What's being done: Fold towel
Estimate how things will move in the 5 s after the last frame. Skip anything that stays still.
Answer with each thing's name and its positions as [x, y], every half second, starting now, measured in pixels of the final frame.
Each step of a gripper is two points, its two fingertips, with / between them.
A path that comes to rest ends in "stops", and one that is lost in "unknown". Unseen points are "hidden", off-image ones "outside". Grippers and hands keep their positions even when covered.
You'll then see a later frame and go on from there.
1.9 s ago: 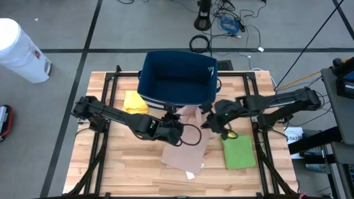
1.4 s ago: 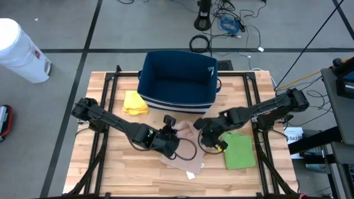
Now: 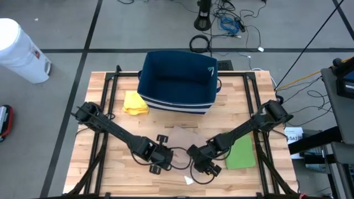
robot's left gripper: [167, 153]/[166, 157] [163, 155]/[162, 160] [160, 148]/[160, 152] [164, 152]/[163, 156] [164, 153]/[163, 157] [165, 151]/[164, 154] [163, 154]/[163, 154] [161, 159]/[161, 159] [168, 163]/[168, 163] [165, 155]/[166, 158] [168, 149]/[169, 154]
robot's right gripper: [200, 172]/[195, 167] [199, 167]/[194, 162] [195, 156]/[192, 151] [194, 156]/[191, 152] [193, 157]/[190, 152] [192, 157]/[189, 152] [191, 154]/[189, 149] [190, 148]/[188, 143] [189, 143]/[188, 138] stops

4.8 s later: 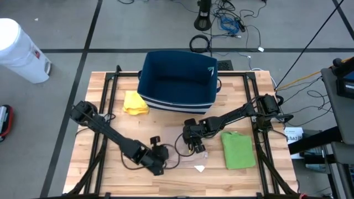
robot's left gripper: [168, 153]/[168, 158] [172, 147]/[172, 152] [178, 141]/[178, 146] [169, 128]/[168, 133] [151, 119]/[151, 124] [151, 136]/[151, 140] [156, 148]/[155, 153] [163, 157]/[162, 161] [166, 156]/[165, 161] [165, 158]/[164, 162] [165, 160]/[165, 161]
robot's right gripper: [189, 142]/[187, 137] [188, 143]/[186, 138] [188, 143]/[186, 139] [188, 143]/[186, 138] [188, 143]/[186, 138] [187, 141]/[186, 136] [183, 141]/[181, 136] [179, 146]/[177, 141] [178, 144]/[176, 140] [177, 143]/[175, 138] [175, 142]/[174, 138]

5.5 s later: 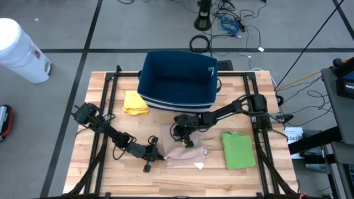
pink towel: [184, 144] [181, 141] [180, 140] [180, 139] [180, 139] [181, 139] [183, 138] stops
robot's left gripper: [165, 160]/[165, 160] [163, 162]/[163, 162] [161, 154]/[161, 154] [162, 148]/[162, 148] [162, 144]/[162, 144] [160, 143]/[160, 143] [161, 141]/[161, 141] [165, 141]/[165, 141] [171, 140]/[171, 140] [172, 137]/[172, 137] [172, 139]/[172, 139]
robot's right gripper: [175, 140]/[174, 135] [174, 133]/[173, 128] [175, 134]/[174, 129] [175, 135]/[174, 130] [175, 134]/[174, 130] [177, 133]/[176, 128] [184, 142]/[181, 136] [187, 152]/[185, 147] [188, 150]/[186, 144] [193, 138]/[193, 134] [199, 135]/[199, 133]

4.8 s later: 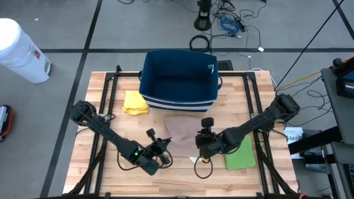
robot's right gripper: [198, 133]/[198, 131] [199, 147]/[199, 145] [200, 163]/[199, 161] [196, 152]/[195, 150] [196, 148]/[195, 146] [196, 146]/[196, 146] [198, 145]/[198, 145] [198, 147]/[197, 144] [198, 146]/[197, 144] [197, 144]/[197, 143] [196, 142]/[196, 140]

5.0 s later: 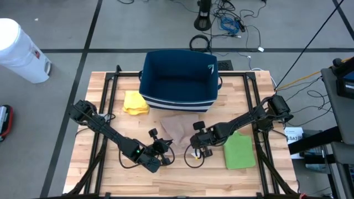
pink towel: [181, 135] [181, 135] [181, 135] [181, 136] [181, 136] [181, 137] [181, 137] [181, 137] [184, 138] stops
robot's left gripper: [174, 140]/[174, 140] [174, 141]/[174, 141] [174, 141]/[174, 141] [174, 141]/[174, 141] [173, 144]/[173, 146] [167, 151]/[168, 157] [166, 161]/[166, 166] [172, 153]/[172, 157] stops
robot's right gripper: [196, 142]/[196, 140] [198, 143]/[197, 141] [197, 141]/[197, 141] [196, 141]/[196, 141] [197, 142]/[197, 142] [197, 142]/[197, 142] [197, 142]/[197, 142] [197, 142]/[197, 142] [198, 145]/[198, 145] [200, 145]/[200, 145] [203, 153]/[203, 153]

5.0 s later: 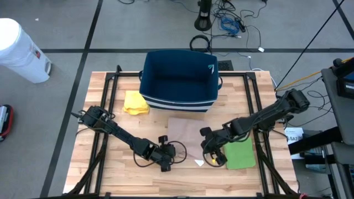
pink towel: [186, 139] [186, 140] [185, 140] [186, 142] [189, 144] stops
robot's left gripper: [171, 152]/[172, 156] [172, 153]/[172, 157] [171, 153]/[171, 157] [172, 153]/[172, 157] [172, 148]/[173, 152] [170, 146]/[171, 150] [171, 147]/[172, 151] [172, 147]/[173, 152] [173, 147]/[173, 151] [173, 146]/[174, 150] [183, 147]/[184, 152]
robot's right gripper: [203, 153]/[203, 153] [198, 157]/[197, 154] [198, 157]/[196, 153] [200, 155]/[199, 154] [204, 163]/[203, 160] [204, 161]/[201, 155] [194, 164]/[191, 158] [190, 163]/[188, 157] [189, 158]/[189, 157] [189, 155]/[189, 155] [186, 155]/[186, 155]

